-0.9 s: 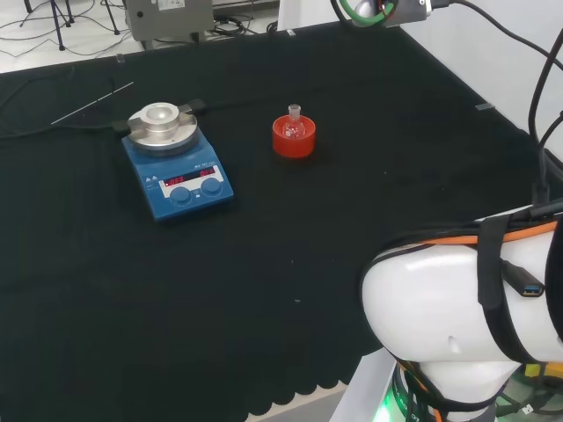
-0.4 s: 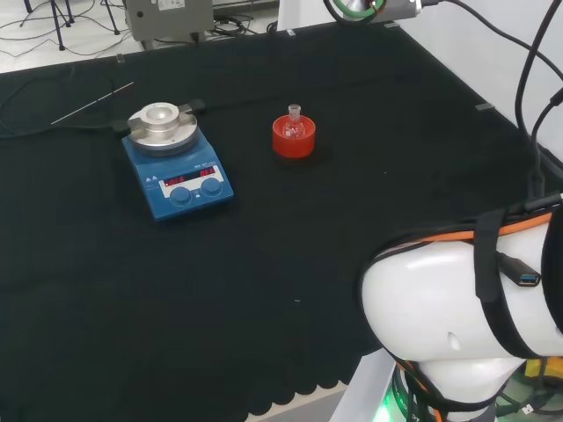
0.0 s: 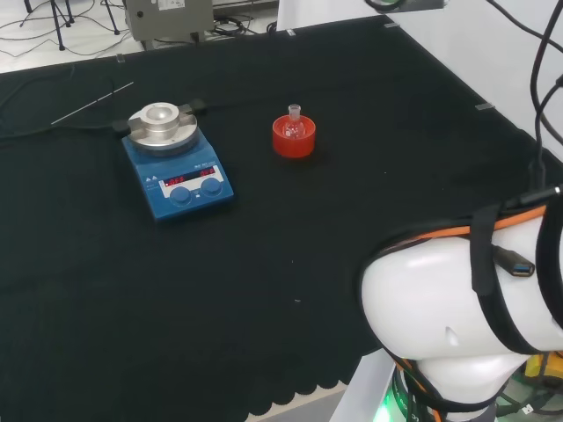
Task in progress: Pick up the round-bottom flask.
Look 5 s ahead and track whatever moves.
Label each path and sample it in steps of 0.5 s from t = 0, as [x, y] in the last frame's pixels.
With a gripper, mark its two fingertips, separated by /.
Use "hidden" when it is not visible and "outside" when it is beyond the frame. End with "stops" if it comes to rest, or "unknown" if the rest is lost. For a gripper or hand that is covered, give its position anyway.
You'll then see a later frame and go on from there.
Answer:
robot gripper with white fingers: outside outside [336, 11]/[347, 0] [318, 33]/[329, 2] [297, 62]/[309, 29] [300, 79]/[311, 49] [296, 93]/[308, 65] [290, 106]/[301, 78] [289, 116]/[299, 89] [289, 121]/[298, 96] [288, 124]/[297, 100]

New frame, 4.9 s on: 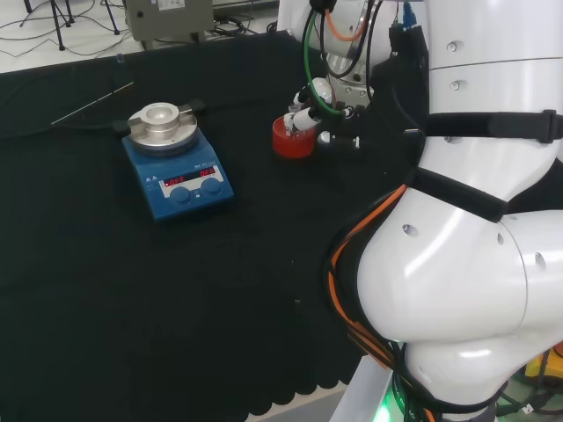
robot gripper with white fingers: [289, 124]/[297, 100] [288, 122]/[296, 98] [286, 123]/[295, 100] [289, 119]/[298, 98] [291, 119]/[298, 100] [292, 119]/[298, 102] [294, 119]/[298, 105] [298, 120]/[305, 103] [304, 124]/[312, 104] [307, 127]/[316, 108] [307, 126]/[315, 109]

